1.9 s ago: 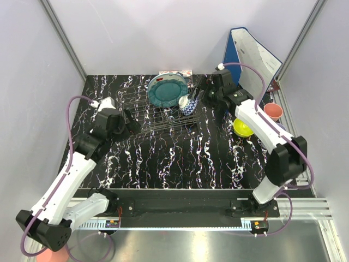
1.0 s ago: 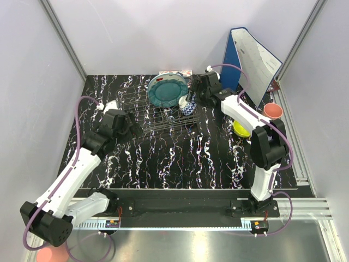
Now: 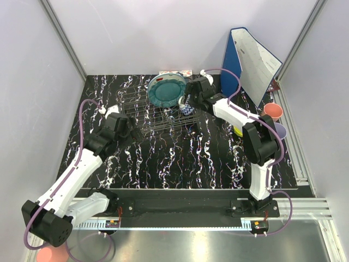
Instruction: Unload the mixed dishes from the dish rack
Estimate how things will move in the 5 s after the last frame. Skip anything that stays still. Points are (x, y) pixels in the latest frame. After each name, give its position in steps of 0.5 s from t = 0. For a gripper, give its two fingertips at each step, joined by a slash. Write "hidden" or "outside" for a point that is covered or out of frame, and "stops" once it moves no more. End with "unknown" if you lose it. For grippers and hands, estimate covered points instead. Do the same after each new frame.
blue and orange patterned bowl: (188, 105) (188, 105) (193, 107) (197, 107) (198, 94) hidden (178, 146) (185, 165) (181, 166) stops
teal scalloped plate: (168, 92) (168, 92) (172, 93) (176, 94) stops
white watermelon-print plate: (167, 88) (167, 88) (173, 90) (176, 90) (177, 90) hidden (177, 90) stops
wire dish rack: (159, 109) (160, 109) (163, 108) (166, 109) stops
robot's left gripper: (123, 142)/(141, 135) (123, 143)/(141, 136) (123, 144)/(141, 137) (122, 144)/(140, 137) (121, 145)/(139, 138) (121, 130)/(140, 126) (121, 119)/(142, 119) (135, 131)/(151, 134) (152, 145)/(168, 151) (163, 158)/(172, 162) (170, 163)/(170, 163)
robot's right gripper: (183, 101)/(196, 105) (184, 102)/(193, 105) (185, 103)/(186, 103) (188, 103)/(188, 103) (187, 91)/(187, 91) (150, 130)/(150, 130) (175, 166)/(175, 166) (187, 179)/(187, 179) (183, 180)/(183, 180) stops

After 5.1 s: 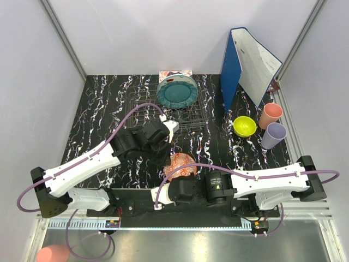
blue and orange patterned bowl: (180, 167) (175, 163) (151, 130) (112, 99) (107, 89) (106, 91) (109, 98) stops
robot's left gripper: (170, 163)/(170, 163) (168, 161)/(168, 161) (141, 133)/(141, 133) (107, 109)/(107, 109) (106, 100)/(106, 100) (102, 104)/(102, 104) (103, 111)/(104, 107) (96, 106)/(99, 92) (138, 82)/(154, 73) (154, 94)/(168, 101) (163, 85)/(174, 95)
robot's right gripper: (181, 181)/(181, 181) (181, 181)/(180, 158) (186, 125)/(210, 105) (213, 116)/(238, 107) (222, 117)/(246, 107) (226, 115)/(251, 107) (221, 117)/(246, 109) (219, 116)/(244, 109) (190, 81)/(214, 79) (189, 100)/(212, 97) (194, 110)/(215, 106)

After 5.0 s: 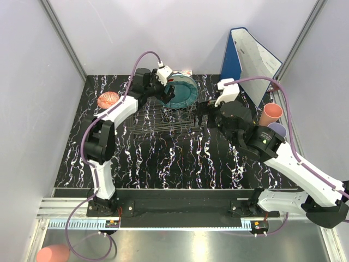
teal scalloped plate: (178, 94) (178, 94) (178, 93) (175, 94) (174, 94) (176, 98) (179, 102) (179, 98) (175, 80) (163, 62) (159, 69)
wire dish rack: (166, 109) (167, 109) (167, 109) (165, 110) (165, 111) (166, 114) (167, 116) (167, 115) stops
robot's left gripper: (163, 85)/(174, 95) (166, 88)/(167, 89) (166, 89)/(166, 89) (163, 89)/(163, 90) (162, 88)/(163, 88) (163, 93)/(164, 94) (168, 97)/(168, 97) (166, 94)/(167, 94) (163, 76)/(164, 77) (149, 66)/(150, 66) (142, 79)/(143, 79)
robot's right gripper: (194, 110)/(215, 106) (191, 113)/(213, 109) (190, 115)/(211, 111) (190, 117)/(211, 113) (189, 118)/(210, 114) (189, 121)/(210, 117) (189, 122)/(210, 118) (189, 122)/(210, 118) (191, 120)/(211, 116) (198, 106)/(220, 104) (216, 81)/(237, 84)

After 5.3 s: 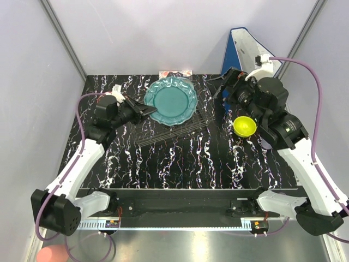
teal scalloped plate: (171, 101) (176, 98) (178, 98) (179, 99) (185, 117) (188, 152) (183, 163) (180, 163) stops
robot's left gripper: (155, 109)/(156, 108) (159, 105)/(160, 105) (162, 107)/(163, 107) (162, 108)/(163, 107) (155, 103)/(161, 92) (134, 94)/(144, 82) (141, 106)/(151, 98) (144, 112)/(155, 105) (145, 116)/(156, 108) (145, 117)/(157, 110) (145, 82)/(163, 85)
robot's right gripper: (207, 81)/(225, 86) (196, 99)/(210, 105) (194, 98)/(199, 100) (196, 100)/(196, 100) (202, 114)/(202, 114) (205, 148)/(205, 148) (197, 159)/(197, 159) (194, 158)/(194, 158) (190, 158)/(197, 160) (197, 145)/(212, 149) (207, 126)/(223, 126)

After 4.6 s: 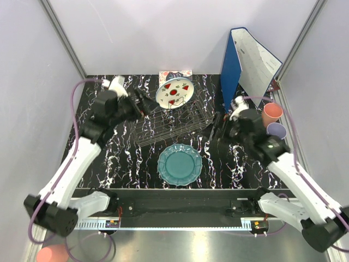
white watermelon-print plate: (174, 93) (174, 93) (174, 93) (174, 91) (175, 90) (174, 85) (174, 69) (167, 74) (174, 97) (179, 107) (180, 117)
robot's left gripper: (144, 110)/(158, 104) (148, 84)/(163, 93) (159, 76)/(167, 83) (167, 82)/(167, 82) (167, 82)/(168, 82) (166, 76)/(166, 76) (164, 61)/(164, 62) (146, 69)/(146, 69) (154, 97)/(154, 97) (160, 104)/(161, 103) (157, 105)/(158, 105)
robot's right gripper: (201, 133)/(216, 135) (208, 131)/(223, 130) (208, 134)/(224, 133) (207, 138)/(224, 138) (206, 138)/(223, 139) (207, 138)/(223, 139) (208, 137)/(224, 139) (211, 112)/(227, 116) (198, 106)/(212, 112) (191, 103)/(203, 108) (197, 105)/(197, 105)

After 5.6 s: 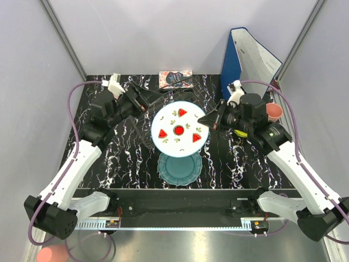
white watermelon-print plate: (180, 129) (178, 151) (176, 172) (167, 181) (152, 174) (139, 169) (130, 165) (127, 162) (131, 166) (133, 167) (134, 167)
wire dish rack: (171, 112) (171, 112) (171, 112) (171, 112) (171, 112) (170, 111) (167, 108) (164, 107) stops
robot's left gripper: (152, 104)/(161, 94) (139, 103)/(150, 92) (135, 113)/(146, 102) (129, 115)/(142, 104) (130, 117)/(142, 107) (131, 119)/(143, 109) (130, 121)/(142, 110) (131, 124)/(144, 114) stops
robot's right gripper: (200, 120)/(200, 120) (207, 148)/(207, 148) (200, 162)/(200, 162) (179, 166)/(179, 166) (160, 157)/(160, 157) (152, 155)/(152, 155) (142, 152)/(142, 152) (139, 148)/(139, 148) (142, 152)/(142, 152) (140, 154)/(144, 152) (144, 154)/(153, 152)

